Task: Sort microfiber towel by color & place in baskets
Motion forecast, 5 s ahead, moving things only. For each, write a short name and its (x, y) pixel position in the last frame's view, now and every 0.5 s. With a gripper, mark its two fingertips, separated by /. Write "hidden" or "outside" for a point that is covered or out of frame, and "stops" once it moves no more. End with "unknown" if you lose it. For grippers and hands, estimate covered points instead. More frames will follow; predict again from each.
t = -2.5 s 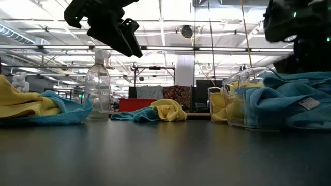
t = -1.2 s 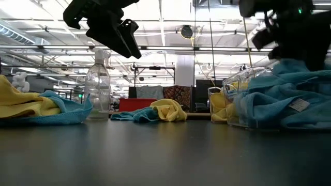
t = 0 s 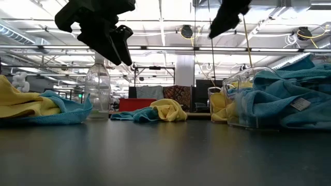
yellow microfiber towel: (169, 110) (169, 110) (169, 110) (169, 110) (169, 111) (175, 89) (201, 58) (220, 73) (239, 89) (239, 93) (240, 97)
robot's left gripper: (130, 65)/(119, 64) (124, 84)/(113, 85) (128, 84)/(117, 84) (129, 83)/(119, 82) (133, 78)/(124, 77) (134, 78)/(125, 77) (134, 77)/(126, 76) (138, 74)/(130, 73) (139, 73)/(132, 71) (138, 81)/(131, 81) (138, 93)/(130, 95)
robot's right gripper: (209, 32)/(208, 39) (181, 79)/(184, 78) (176, 98)/(180, 97) (169, 104)/(174, 104) (171, 109)/(172, 109) (176, 68)/(176, 68) (199, 30)/(199, 30) (237, 50)/(237, 50) (243, 79)/(243, 79) (237, 104)/(237, 104) (238, 113)/(238, 113)

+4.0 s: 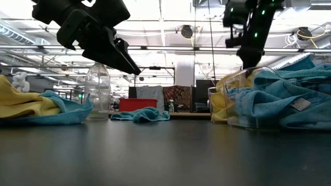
yellow microfiber towel: (239, 89) (239, 93) (240, 97) (239, 97) (238, 94) stops
teal microfiber towel: (141, 115) (141, 115) (141, 115) (141, 115) (141, 115) (141, 115) (141, 115) (141, 115) (144, 115) (163, 102) (171, 88)
robot's left gripper: (139, 73)/(132, 71) (138, 81)/(131, 81) (138, 93)/(130, 95) (139, 92)/(132, 93) (142, 89)/(135, 91) (145, 90)/(144, 94) (149, 90)/(152, 93) (147, 115)/(154, 119) (151, 121)/(151, 121) (167, 78)/(167, 78) (168, 40)/(168, 40)
robot's right gripper: (243, 79)/(243, 79) (237, 104)/(237, 104) (238, 113)/(238, 113) (235, 89)/(237, 89) (235, 70)/(237, 71) (224, 57)/(226, 60) (217, 52)/(217, 56) (210, 53)/(209, 58) (208, 51)/(208, 56) (196, 39)/(194, 44) (176, 56)/(177, 60)

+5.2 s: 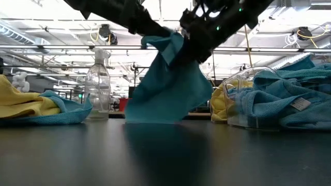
teal microfiber towel: (169, 85) (178, 68) (188, 51) (238, 37) (270, 33) (272, 45) (269, 61) (268, 75) (266, 71) (266, 58) (266, 58)
teal towel with white tag: (287, 98) (287, 98) (287, 98) (287, 98) (287, 98) (287, 99) (287, 100) (285, 104) stops
robot's left gripper: (169, 34)/(169, 34) (172, 18)/(172, 18) (171, 11)/(168, 8) (164, 25)/(154, 17) (160, 31)/(151, 23) (160, 32)/(150, 24) (157, 41)/(147, 33) (157, 45)/(147, 38) (159, 46)/(149, 39) (167, 40)/(159, 33) (218, 44)/(222, 38)
robot's right gripper: (169, 67)/(173, 70) (159, 70)/(162, 71) (173, 51)/(173, 51) (230, 24)/(230, 24) (264, 18)/(264, 19) (257, 40)/(257, 40) (261, 84)/(261, 84) (262, 116)/(262, 116) (263, 108)/(259, 108) (254, 56)/(247, 62) (253, 60)/(251, 62)

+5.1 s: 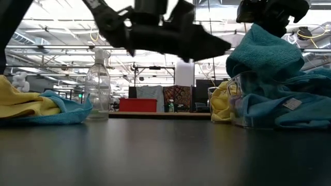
teal microfiber towel: (266, 58) (271, 63) (276, 65) (277, 68) (274, 70) (274, 71) (275, 81) (275, 91) (275, 92) (277, 86) (277, 86)
robot's left gripper: (226, 50)/(231, 43) (248, 65)/(257, 60) (252, 65)/(253, 65) (246, 77)/(246, 77) (246, 77)/(246, 77) (245, 80)/(245, 80) (236, 60)/(241, 59) (179, 36)/(174, 31) (95, 37)/(81, 28) (57, 75)/(34, 70) (19, 97)/outside
robot's right gripper: (253, 61)/(251, 62) (253, 62)/(252, 62) (261, 64)/(260, 65) (282, 47)/(273, 55) (255, 48)/(251, 52) (251, 62)/(251, 62) (257, 79)/(257, 79) (265, 109)/(265, 109) (276, 110)/(274, 111) (271, 62)/(267, 68) (267, 30)/(262, 39)

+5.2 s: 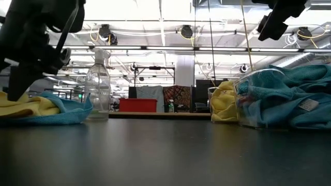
yellow microfiber towel: (23, 105) (22, 102) (44, 65) (98, 67) (126, 73) (105, 72) (84, 74) (91, 73) (115, 70) (166, 50) (204, 46)
teal microfiber towel: (49, 112) (49, 112) (48, 108) (53, 113) (60, 113) stops
robot's left gripper: (10, 102)/outside outside (64, 27)/(64, 27) outside outside outside outside outside outside outside (133, 6)/(123, 2)
robot's right gripper: (266, 30)/(260, 40) (250, 25)/(245, 35) (219, 31)/(213, 39) (163, 28)/(160, 36) (131, 25)/(135, 35) (104, 22)/(105, 37) (114, 11)/(105, 32) (103, 18)/(105, 31) (112, 47)/(112, 47) (159, 21)/(159, 21) (206, 31)/(206, 31)

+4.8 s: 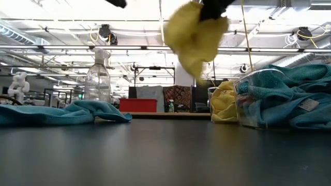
yellow microfiber towel: (238, 94) (238, 96) (238, 98) (238, 103) (237, 104) (236, 104) stops
yellow microfiber towel: (196, 38) (216, 57) (236, 75) (238, 90) (238, 91) (236, 88) (235, 83) (235, 81) stops
robot's left gripper: (126, 8)/(121, 6) (135, 5)/outside (134, 6)/(124, 1) (133, 13)/(122, 8) (134, 16)/(123, 11) (135, 18)/(124, 14) (134, 19)/(124, 15) (139, 18)/(130, 14) (207, 26)/(210, 28) (217, 71)/(222, 73) (210, 81)/(215, 82)
robot's right gripper: (191, 21)/(191, 21) (219, 43)/(219, 43) (240, 64)/(240, 64) (253, 99)/(253, 99) (259, 114)/(259, 114) (256, 104)/(257, 102) (256, 82)/(258, 83) (257, 73)/(259, 76) (253, 72)/(255, 74) (246, 66)/(246, 71) (251, 63)/(250, 67)

